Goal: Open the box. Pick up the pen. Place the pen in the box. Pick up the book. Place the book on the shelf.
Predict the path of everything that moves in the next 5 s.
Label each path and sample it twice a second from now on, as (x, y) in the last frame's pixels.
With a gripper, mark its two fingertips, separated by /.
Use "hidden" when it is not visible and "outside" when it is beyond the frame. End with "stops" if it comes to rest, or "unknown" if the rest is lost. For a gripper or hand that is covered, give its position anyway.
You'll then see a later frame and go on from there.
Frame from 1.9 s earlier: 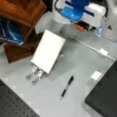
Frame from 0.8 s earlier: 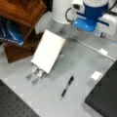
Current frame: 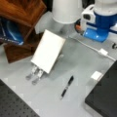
gripper: (95, 41)/(113, 47) (95, 47)/(112, 53) (93, 52)/(109, 55) (91, 58)/(106, 60) (89, 62)/(101, 64) (87, 70)/(97, 70) (91, 75)/(100, 75) (92, 80)/(102, 78) (94, 80)/(103, 78) (95, 80)/(104, 77) (97, 79)/(103, 77)

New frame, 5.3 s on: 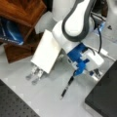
black box lid with white handle: (108, 94) (108, 94) (110, 92) (113, 91) (115, 94) (115, 98) hidden hidden hidden hidden hidden
gripper: (99, 78)/(101, 77) (99, 77)/(100, 77) (104, 73)/(105, 72) (111, 70)/(113, 70) outside outside outside outside outside outside outside

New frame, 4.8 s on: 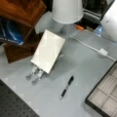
gripper: outside outside outside outside outside (101, 49)/outside (88, 46)/(105, 49) (84, 48)/(102, 52) (73, 54)/(92, 57) (70, 69)/(89, 67) (66, 77)/(84, 73)

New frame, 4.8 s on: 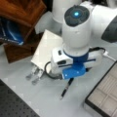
gripper: (67, 74)/(86, 71) (65, 78)/(82, 75) (61, 79)/(77, 76) (59, 83)/(76, 80) (59, 85)/(75, 83) (59, 85)/(75, 82) (60, 85)/(76, 82) (61, 86)/(76, 84) (61, 87)/(76, 85) (64, 87)/(71, 86) (68, 87)/(70, 86)

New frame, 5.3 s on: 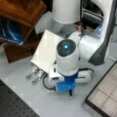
black and silver pen: (70, 86) (75, 76) (83, 67) (92, 64) (99, 67) (108, 77) (112, 82) (115, 88) (115, 90) (115, 91) (114, 92)
gripper: (70, 85)/(72, 85) (75, 75)/(77, 75) (82, 66)/(84, 67) (91, 63)/(93, 64) (98, 66)/(101, 67) (108, 76)/(111, 77) (112, 81)/(115, 82) (115, 86)/outside outside outside (112, 87)/outside

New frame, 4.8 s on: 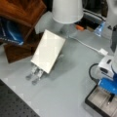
gripper: (115, 88)/outside (109, 85)/outside (108, 78)/outside (100, 70)/outside (88, 61)/(105, 71) (79, 52)/(96, 61) (72, 46)/(87, 55) (64, 42)/(78, 50) (58, 41)/(71, 48) (55, 41)/(66, 46) (55, 43)/(66, 48)

